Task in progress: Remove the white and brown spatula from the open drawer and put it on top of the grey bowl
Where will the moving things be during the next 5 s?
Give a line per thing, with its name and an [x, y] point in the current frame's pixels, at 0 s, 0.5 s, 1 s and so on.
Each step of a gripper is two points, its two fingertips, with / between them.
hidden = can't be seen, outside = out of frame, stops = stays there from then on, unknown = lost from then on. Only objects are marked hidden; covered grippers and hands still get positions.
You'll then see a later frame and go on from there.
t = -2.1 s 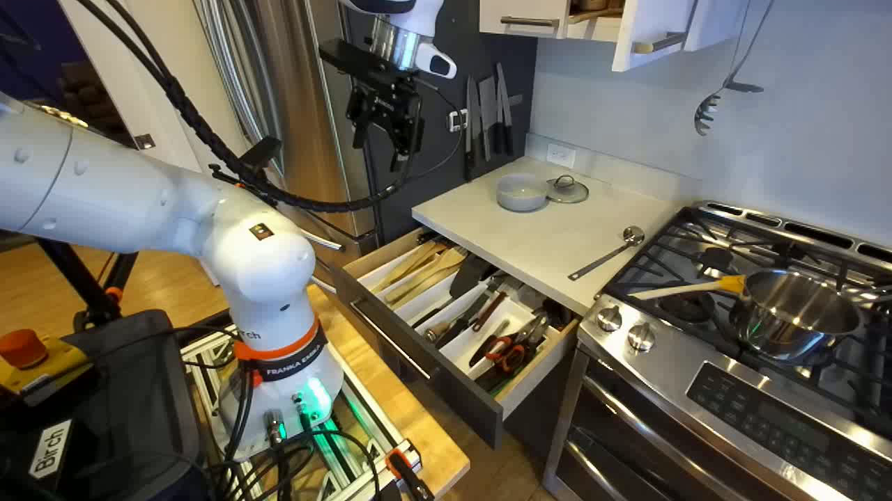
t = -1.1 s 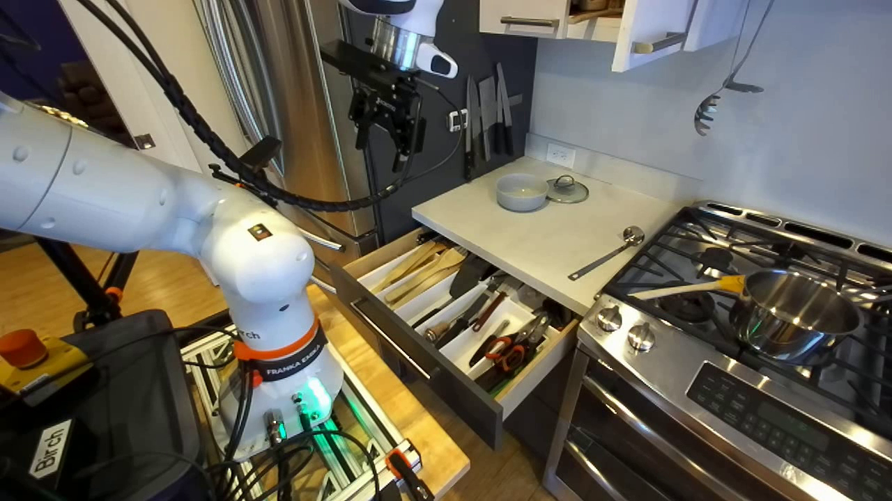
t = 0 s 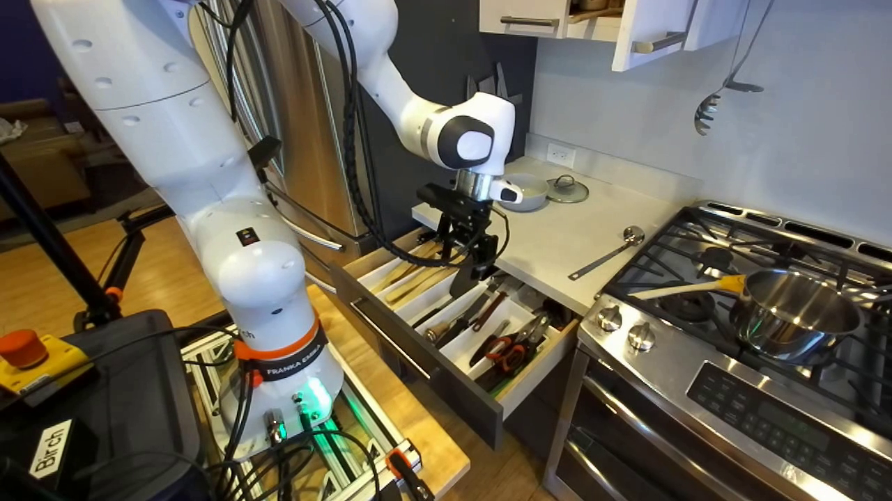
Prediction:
gripper: [475, 279]/[447, 262] [500, 278]/[472, 263] [494, 322]/[467, 306] [499, 314]/[472, 300] [496, 311]/[472, 301] [494, 312]/[486, 308] [492, 312]/[486, 309] [476, 312]/[470, 310] [453, 322]/[446, 320] [448, 280]/[440, 279] [449, 250]/[442, 247]

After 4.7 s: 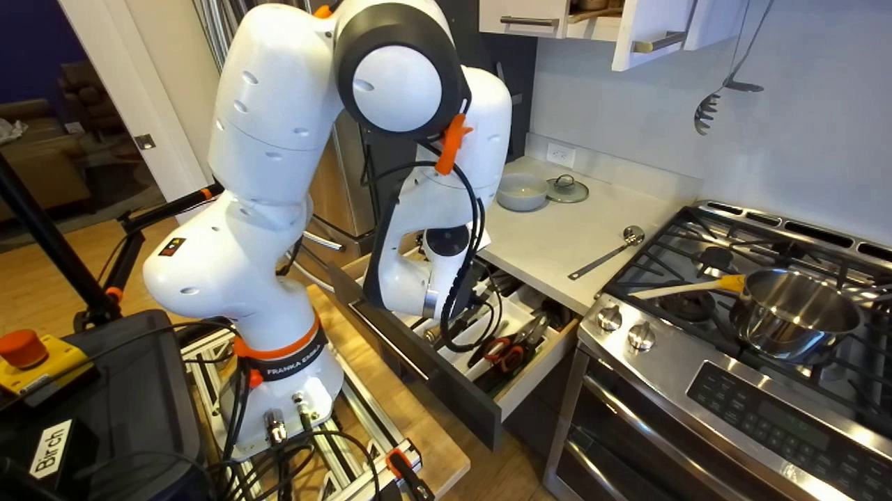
white and brown spatula: hidden hidden hidden [508, 163] [528, 156] [536, 145] [532, 156] [527, 166] [524, 173] stops
gripper: [450, 263]/[442, 261] [457, 245]/[450, 242] [496, 193]/[490, 189] [499, 178]/[494, 174] [521, 169]/[518, 164] [530, 152]/[526, 148] [528, 157]/[524, 153] [521, 173]/[516, 171] [524, 184]/[519, 182] [518, 177]/[514, 175] [517, 178]/[512, 176]

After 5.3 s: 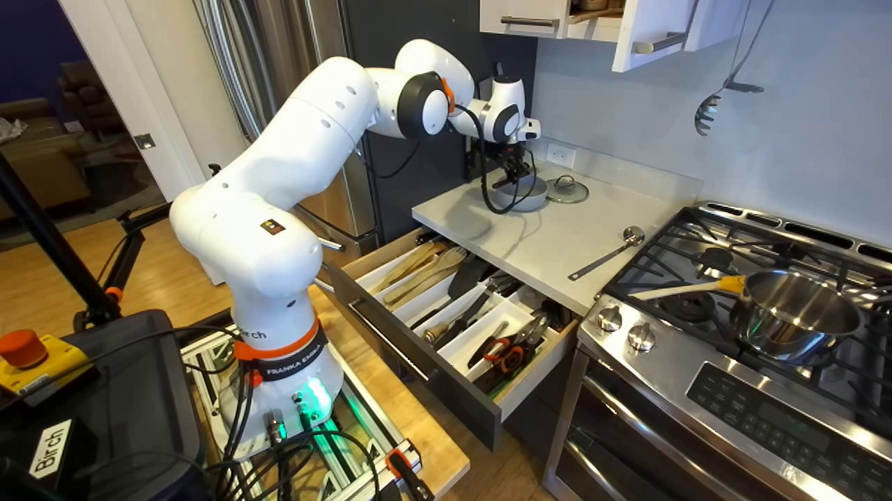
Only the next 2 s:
gripper: [517, 183]/[512, 180] [524, 180]/[512, 172] [526, 160]/[507, 148] [527, 149]/[508, 137] [507, 154]/[485, 141]

